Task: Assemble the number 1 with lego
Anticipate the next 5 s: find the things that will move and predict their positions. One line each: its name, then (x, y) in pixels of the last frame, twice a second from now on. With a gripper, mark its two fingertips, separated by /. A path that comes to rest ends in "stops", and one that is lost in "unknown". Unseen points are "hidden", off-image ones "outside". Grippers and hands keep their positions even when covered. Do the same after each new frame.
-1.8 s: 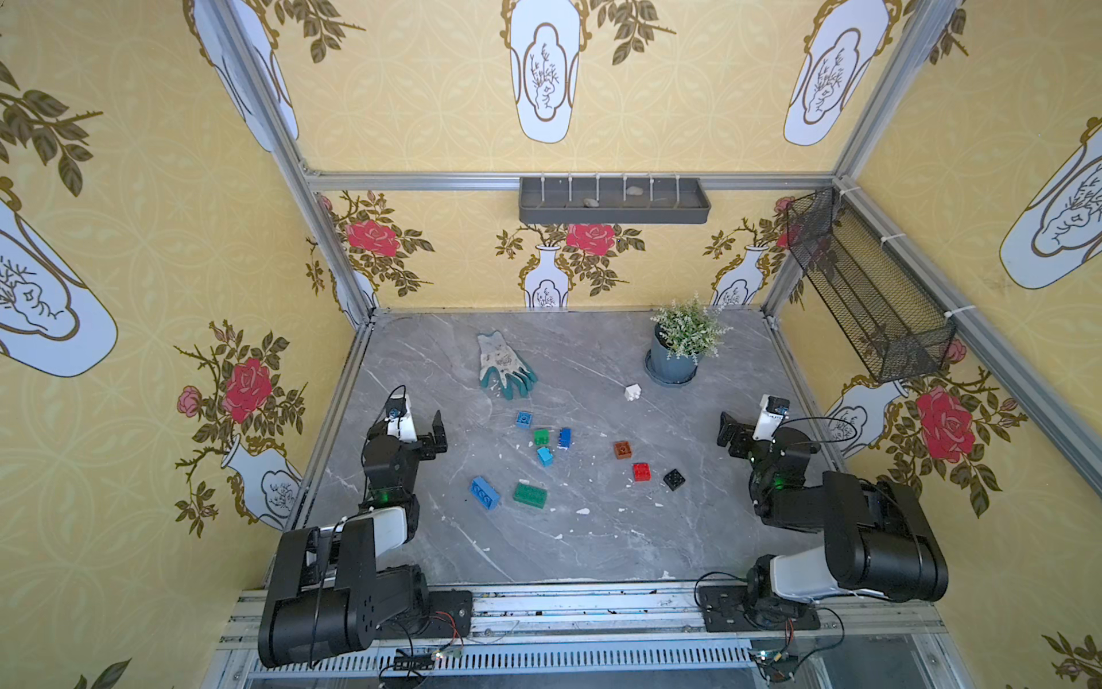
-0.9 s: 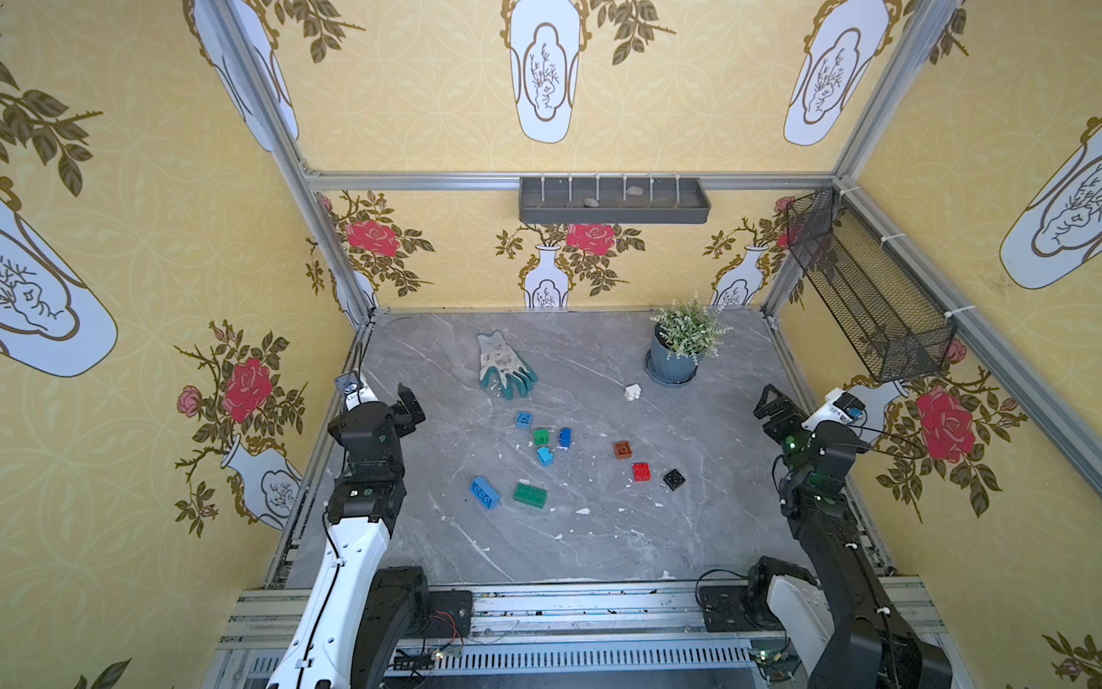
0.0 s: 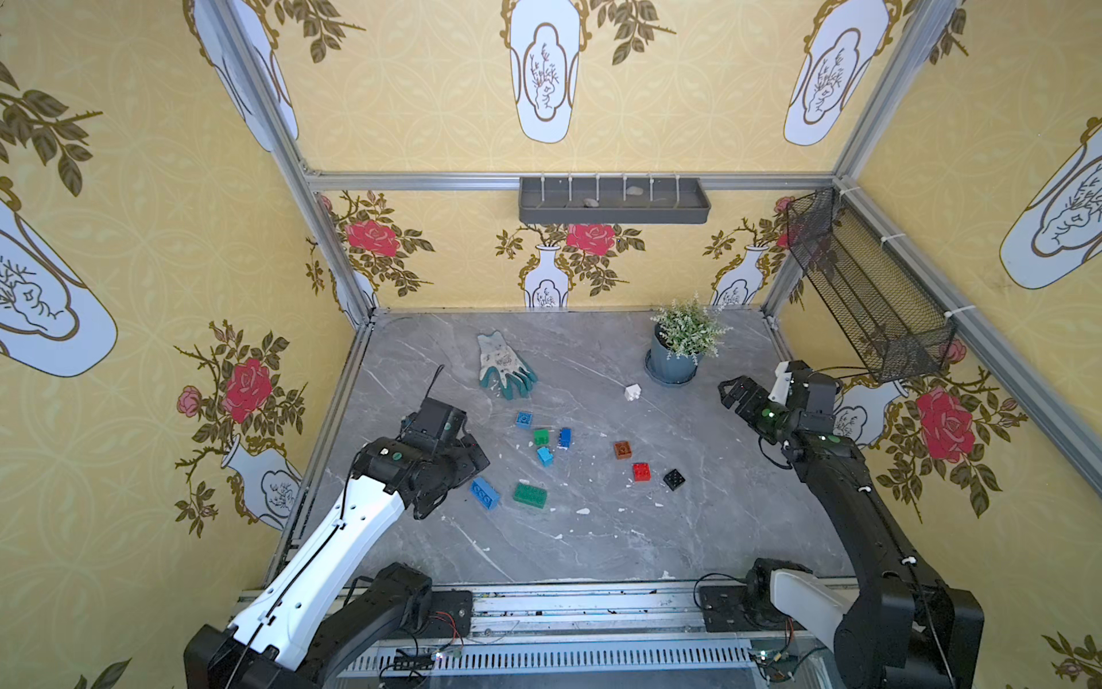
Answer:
long blue lego brick: (484, 493) (484, 493) (484, 493) (484, 493) (483, 494) (507, 453) (534, 425) (541, 420) (543, 421) (555, 425) (575, 454)
robot's left gripper: (439, 489)/(479, 459) (462, 487)/(495, 469) (470, 489)/(496, 477) (473, 494)/(492, 485) (477, 496)/(486, 491) (501, 444)/(509, 439) (534, 413)/(542, 408) (537, 408)/(544, 402) (536, 406)/(544, 401) (521, 411)/(551, 391) (484, 427)/(514, 402)
robot's right gripper: (722, 385)/(751, 410) (723, 391)/(755, 416) (725, 396)/(756, 422) (725, 396)/(757, 422) (725, 395)/(757, 421) (654, 389)/(687, 396) (548, 434)/(572, 421) (535, 423)/(551, 415) (533, 421)/(542, 417) (546, 420)/(554, 416) (584, 474)/(588, 461)

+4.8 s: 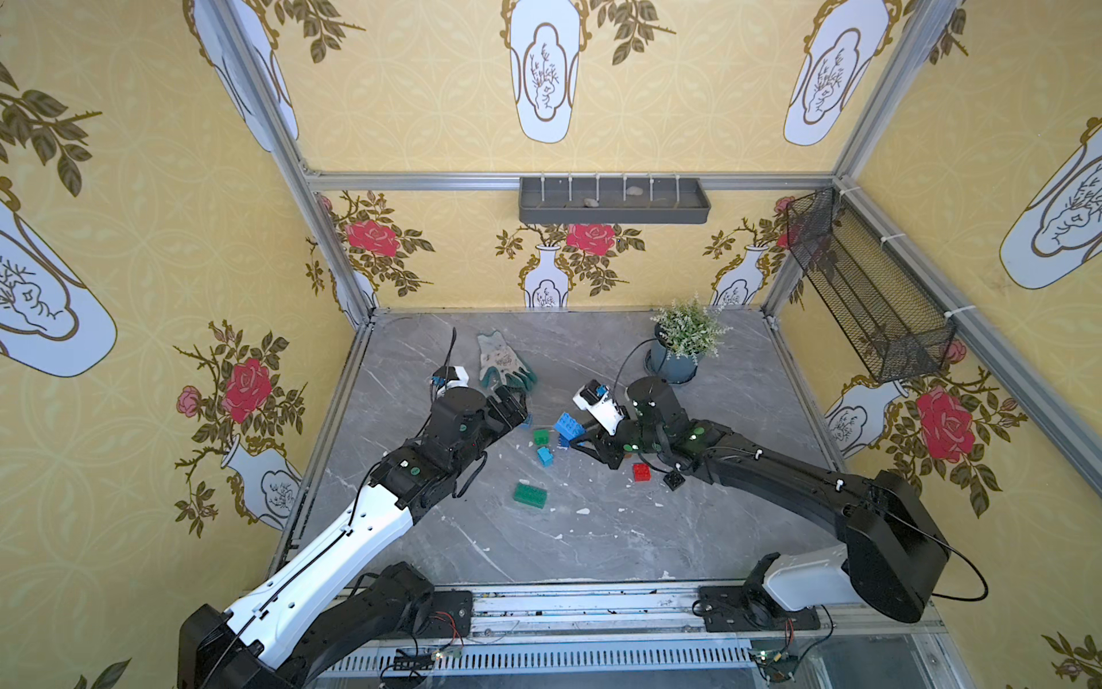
long blue lego brick: (570, 429) (584, 491) (584, 500) stops
robot's left gripper: (492, 414)/(523, 391) (480, 434)/(509, 408) (476, 437)/(504, 409) (475, 439)/(504, 411) (475, 440)/(503, 412) (489, 448)/(517, 424) (515, 458)/(544, 442) (530, 457)/(552, 449) stops
robot's right gripper: (571, 442)/(578, 432) (590, 502)/(592, 488) (593, 513)/(593, 500) (590, 516)/(590, 490) (590, 516)/(589, 490) (585, 472)/(598, 447) (616, 420)/(640, 419) (627, 421)/(652, 422) stops

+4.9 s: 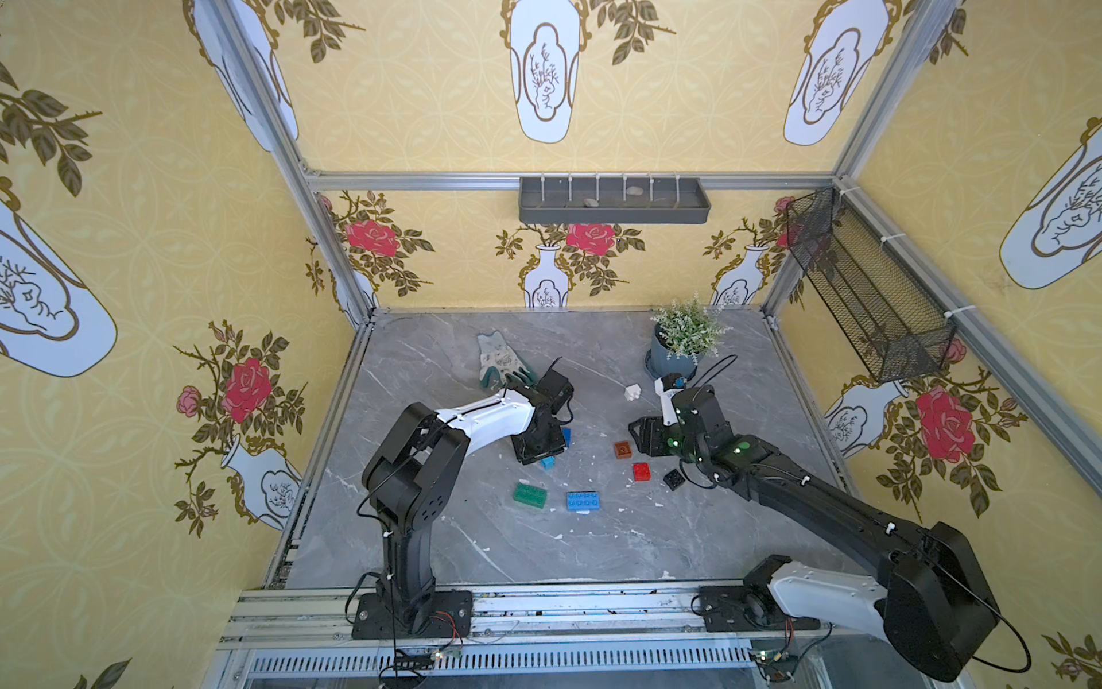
small light blue lego brick: (546, 460) (544, 462) (558, 437) (567, 424) (577, 425) (580, 425) (580, 420) (580, 443) (579, 493) stops
robot's left gripper: (535, 459)/(553, 453) (540, 459)/(549, 455) (554, 427)/(562, 422) (567, 420)/(573, 413) (573, 422)/(578, 414) (572, 419)/(577, 411) (563, 433)/(579, 403) (521, 425)/(539, 393) (501, 446)/(523, 415) stops
robot's right gripper: (630, 427)/(654, 426) (627, 425)/(652, 423) (597, 421)/(618, 420) (571, 419)/(589, 420) (568, 424)/(584, 424) (568, 419)/(578, 419) (572, 414)/(580, 414) (580, 449)/(585, 439) (581, 502)/(581, 488) stops

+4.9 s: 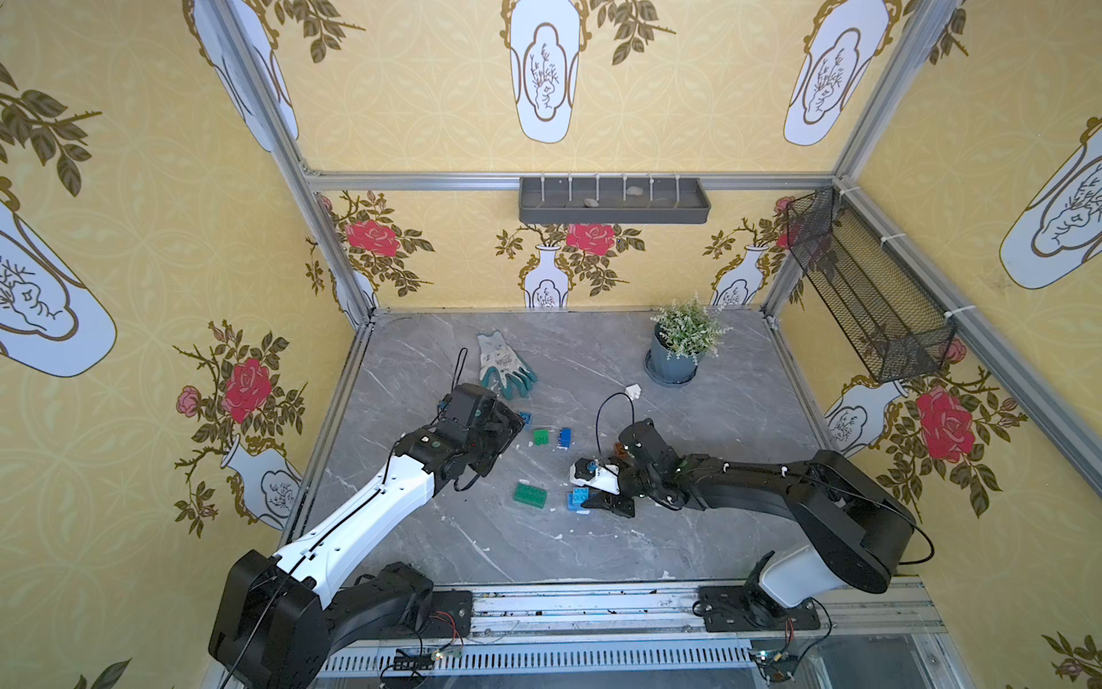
robot's left gripper: (498, 450)/(521, 419) (498, 450)/(520, 419) (497, 452)/(521, 423) (527, 479)/(557, 467) (556, 498)/(582, 490) (560, 502)/(579, 495) (564, 502)/(580, 496) (571, 503)/(582, 498) (574, 506)/(583, 502) (574, 507)/(583, 503) (565, 498)/(577, 494)
robot's right gripper: (583, 504)/(583, 490) (584, 511)/(585, 485) (579, 501)/(582, 469) (586, 455)/(607, 453) (589, 482)/(613, 489) (581, 487)/(602, 494) stops

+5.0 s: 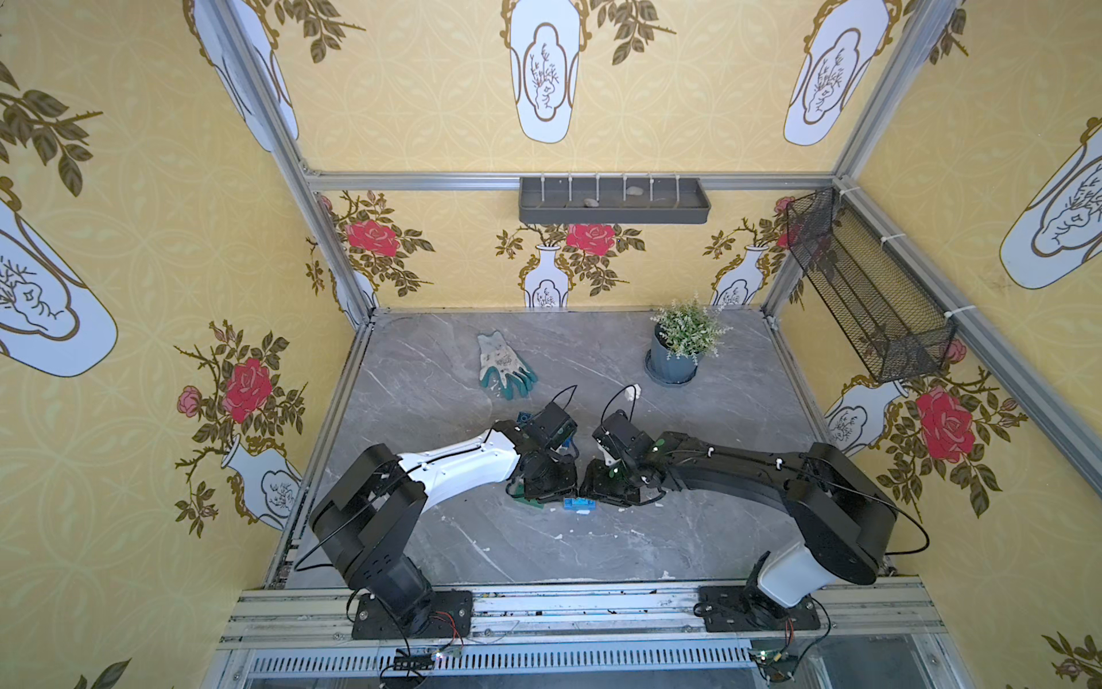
small orange-brown lego brick: hidden hidden hidden (622, 450) (622, 450) (622, 450) (611, 429) (592, 406) (584, 411) stops
robot's left gripper: (564, 498)/(577, 494) (548, 477)/(565, 471) (515, 469)/(532, 457) (515, 462)/(532, 449) (517, 460)/(532, 449) (517, 459)/(531, 448) (507, 437)/(524, 430) (543, 412)/(569, 450) (566, 397)/(589, 446) (575, 399)/(589, 428) (578, 400)/(587, 418)
robot's right gripper: (580, 493)/(599, 498) (586, 467)/(607, 461) (601, 461)/(617, 441) (608, 443)/(636, 439) (608, 447)/(631, 445) (612, 451)/(628, 449) (608, 430)/(620, 429) (584, 396)/(590, 398) (579, 399)/(579, 402) (571, 407)/(571, 412) (572, 408)/(570, 412)

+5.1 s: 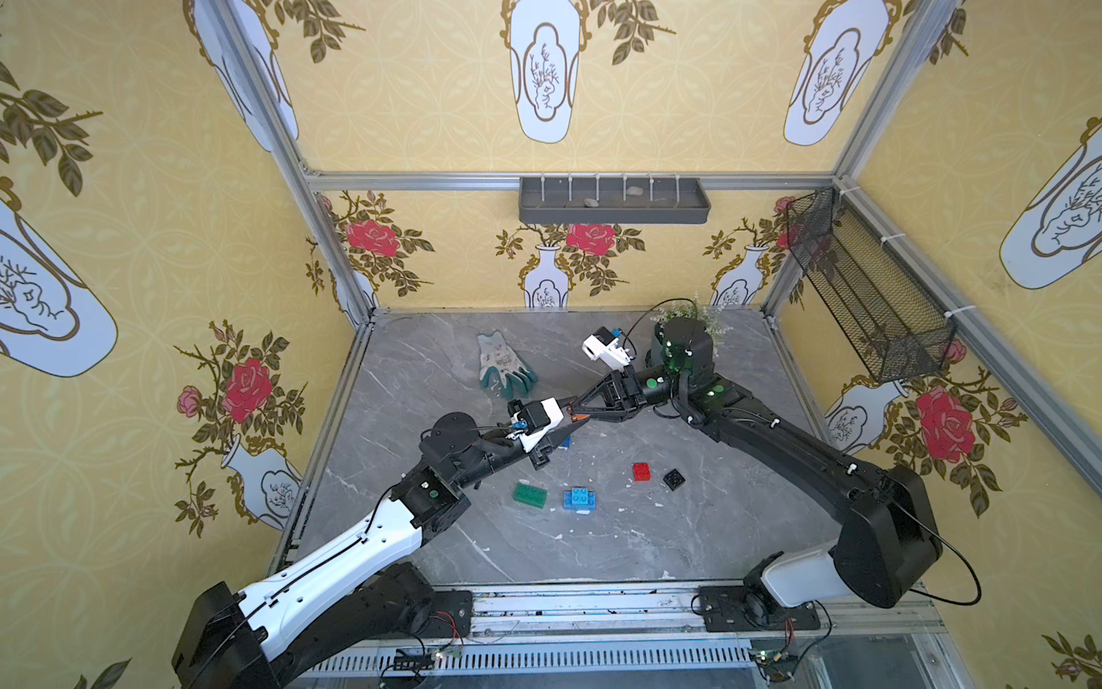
robot's left gripper: (579, 401)/(587, 417) (589, 415)/(595, 431) (585, 471)/(586, 486) (583, 480)/(585, 495) stops
robot's right gripper: (572, 408)/(570, 412) (637, 354)/(647, 366) (682, 389)/(707, 407) (692, 389)/(719, 406) stops

